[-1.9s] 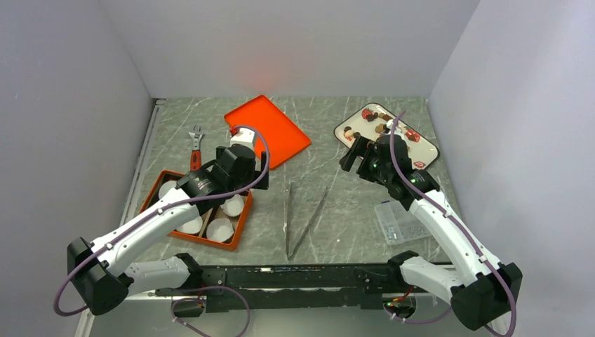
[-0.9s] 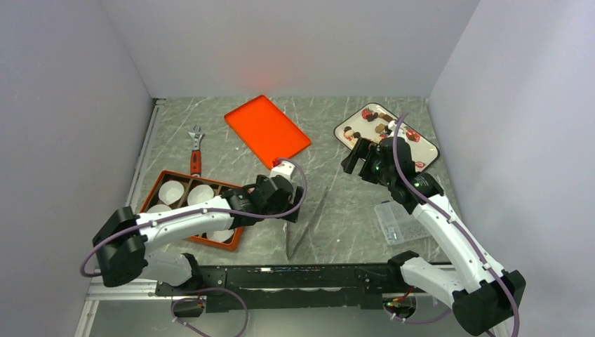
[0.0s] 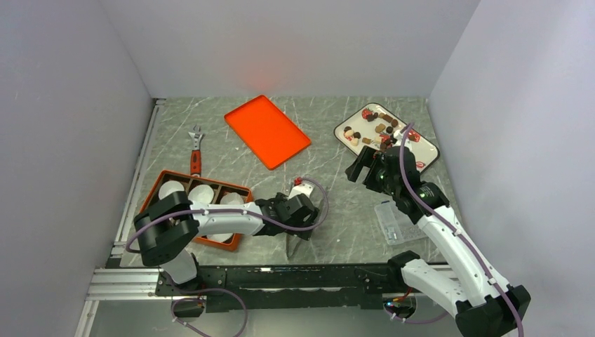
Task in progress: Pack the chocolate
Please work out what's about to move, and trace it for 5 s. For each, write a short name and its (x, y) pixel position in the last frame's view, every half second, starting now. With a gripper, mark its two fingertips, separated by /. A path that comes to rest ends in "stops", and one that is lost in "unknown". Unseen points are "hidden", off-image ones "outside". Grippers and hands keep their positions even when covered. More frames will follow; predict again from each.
metal tongs: (300, 220) (303, 213) (308, 190) (310, 190) (308, 191) (309, 184) (311, 175) (319, 162) (332, 157) (339, 154) (338, 154)
robot's left gripper: (285, 220)/(308, 230) (295, 211)/(311, 220) (296, 189)/(316, 200) (298, 194)/(318, 204) (295, 196)/(315, 203) (299, 195)/(312, 200) (297, 181)/(309, 186) (314, 157)/(325, 163) (330, 158)/(339, 164) stops
robot's right gripper: (348, 170)/(373, 179) (349, 172)/(375, 182) (348, 174)/(374, 183) (348, 174)/(374, 183) (349, 173)/(374, 183) (349, 174)/(375, 183) (363, 157)/(389, 169) (370, 152)/(396, 165) stops

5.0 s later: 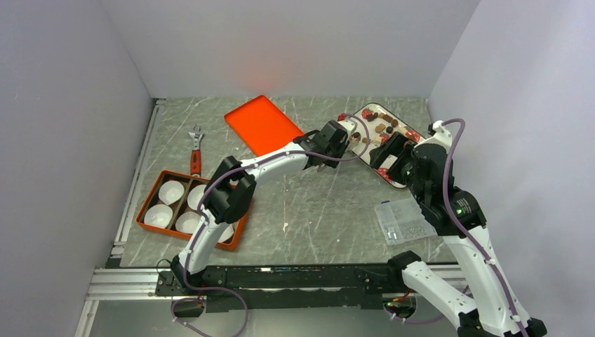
metal tongs: (337, 154) (337, 153) (334, 148) (310, 152) (276, 162) (279, 164) (308, 152) (335, 141) stops
white heart-shaped chocolate: (354, 142) (354, 142) (351, 136) (327, 135) (305, 152) (298, 159) hidden (298, 159) stops
robot's left gripper: (331, 157)/(338, 161) (332, 156)/(337, 159) (329, 153)/(335, 156) (309, 155)/(315, 157) (266, 170)/(274, 172) (266, 179)/(277, 183) (302, 157)/(313, 162) (330, 141)/(339, 147) (332, 147)/(340, 153) stops
robot's right gripper: (373, 151)/(399, 164) (372, 151)/(400, 164) (373, 151)/(400, 164) (371, 153)/(398, 165) (362, 154)/(389, 165) (356, 156)/(382, 165) (362, 156)/(390, 166) (376, 148)/(405, 160) stops

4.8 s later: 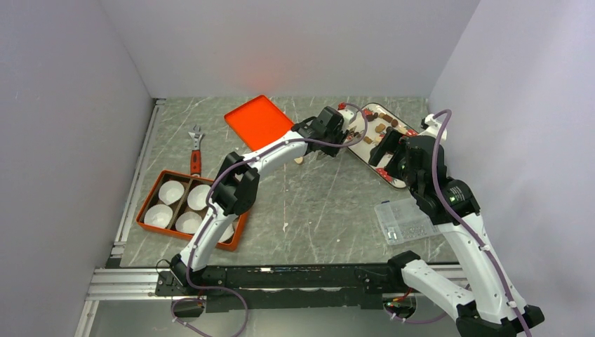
metal tongs: (337, 144) (335, 144) (333, 144) (330, 141) (324, 141) (291, 147) (249, 169) (218, 198) (214, 213) (221, 202) (232, 183)
dark round chocolate: (356, 134) (354, 133) (352, 132) (349, 129) (343, 128) (310, 130) (264, 147) (232, 173) (229, 192) (231, 200) (234, 205)
robot's left gripper: (331, 147)/(339, 152) (333, 148)/(339, 152) (331, 148)/(337, 151) (329, 149)/(334, 152) (317, 145)/(323, 148) (284, 154)/(291, 156) (244, 175)/(251, 176) (214, 204)/(222, 204) (209, 223)/(217, 223) (207, 226)/(221, 225) (212, 206)/(225, 206)
robot's right gripper: (373, 150)/(402, 162) (373, 151)/(402, 163) (374, 152)/(403, 164) (374, 152)/(403, 164) (371, 153)/(399, 164) (360, 154)/(387, 164) (350, 154)/(376, 162) (343, 156)/(369, 164) stops

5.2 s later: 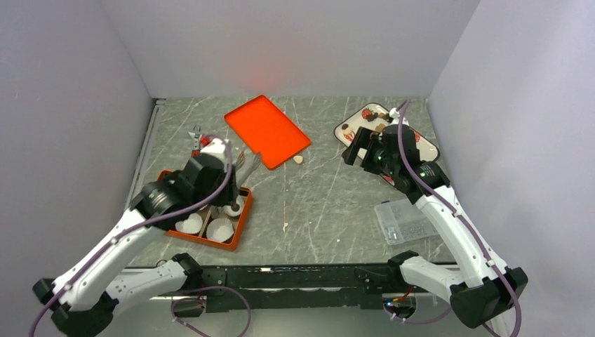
metal tongs: (236, 177) (291, 141) (318, 135) (338, 137) (338, 139) (336, 141) (332, 145) (332, 145) (332, 137) (322, 140) (298, 149)
cream oval chocolate: (348, 131) (348, 131) (348, 131) (348, 131) (348, 131) (348, 131) (350, 131) (350, 131) (351, 123) (340, 124) (316, 128)
robot's left gripper: (225, 190)/(238, 192) (281, 145)/(292, 150) (310, 134)/(319, 139) (328, 141)/(335, 146) (327, 139)/(335, 145) (326, 143)/(333, 147) (324, 149)/(330, 154) (325, 149)/(329, 152) (326, 140)/(331, 144) (317, 140)/(323, 143) (292, 152)/(298, 155)
robot's right gripper: (344, 154)/(370, 162) (362, 150)/(389, 160) (374, 148)/(402, 160) (374, 151)/(403, 163) (374, 151)/(403, 164) (373, 151)/(402, 164) (373, 152)/(401, 164) (373, 152)/(401, 164) (373, 152)/(401, 165) (371, 154)/(400, 166) (363, 153)/(391, 164)

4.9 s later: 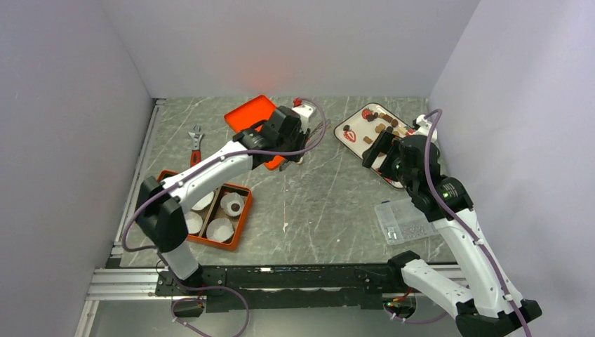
metal tongs: (304, 146) (269, 162) (237, 178) (211, 199) (204, 210) (204, 226) (200, 236) (200, 239) (221, 217) (258, 178) (301, 141)
cream oval chocolate: (323, 126) (288, 136) (251, 152) (221, 170) (211, 183) (217, 201) (218, 215) (221, 221) stops
robot's left gripper: (298, 150)/(303, 153) (262, 166)/(269, 168) (227, 188)/(234, 189) (205, 207)/(213, 207) (198, 220)/(206, 219) (198, 238)/(205, 238) (193, 249)/(201, 250) (190, 248)/(202, 249) (196, 229)/(207, 231) (242, 185)/(252, 188) (297, 147)/(306, 151)
robot's right gripper: (365, 153)/(393, 164) (355, 152)/(382, 162) (346, 151)/(372, 161) (339, 152)/(364, 160) (335, 152)/(360, 160) (335, 154)/(360, 162) (336, 155)/(360, 163) (336, 155)/(361, 162) (337, 154)/(362, 162) (346, 150)/(371, 159) (365, 143)/(392, 156)

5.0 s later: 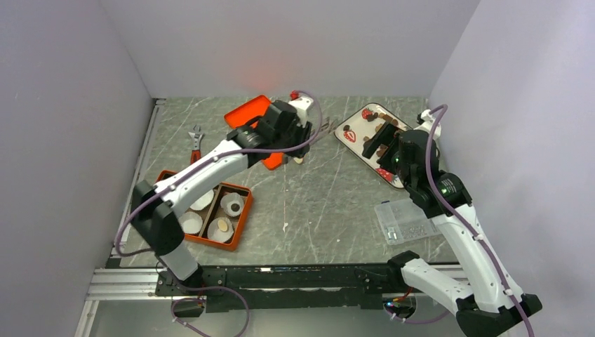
metal tongs: (306, 138) (337, 142) (352, 145) (354, 147) (353, 149) (350, 145) (348, 142) (334, 142) (310, 146) (279, 153) (247, 169)
brown square chocolate: (367, 141) (367, 141) (367, 141) (367, 141) (367, 141) (368, 134) (367, 130) (352, 129) (327, 129) (299, 130) (267, 142)
robot's left gripper: (301, 145)/(309, 149) (336, 143)/(343, 148) (342, 147)/(349, 153) (343, 149)/(350, 155) (342, 152)/(348, 157) (340, 149)/(346, 153) (340, 145)/(346, 149) (329, 143)/(334, 147) (304, 148)/(310, 151) (271, 156)/(278, 159) (239, 173)/(247, 175)
robot's right gripper: (367, 143)/(394, 157) (380, 136)/(407, 153) (380, 141)/(407, 157) (380, 141)/(407, 157) (378, 142)/(405, 158) (377, 144)/(404, 159) (376, 145)/(403, 159) (370, 146)/(397, 159) (360, 146)/(387, 158) (348, 145)/(375, 156) (337, 147)/(363, 156)

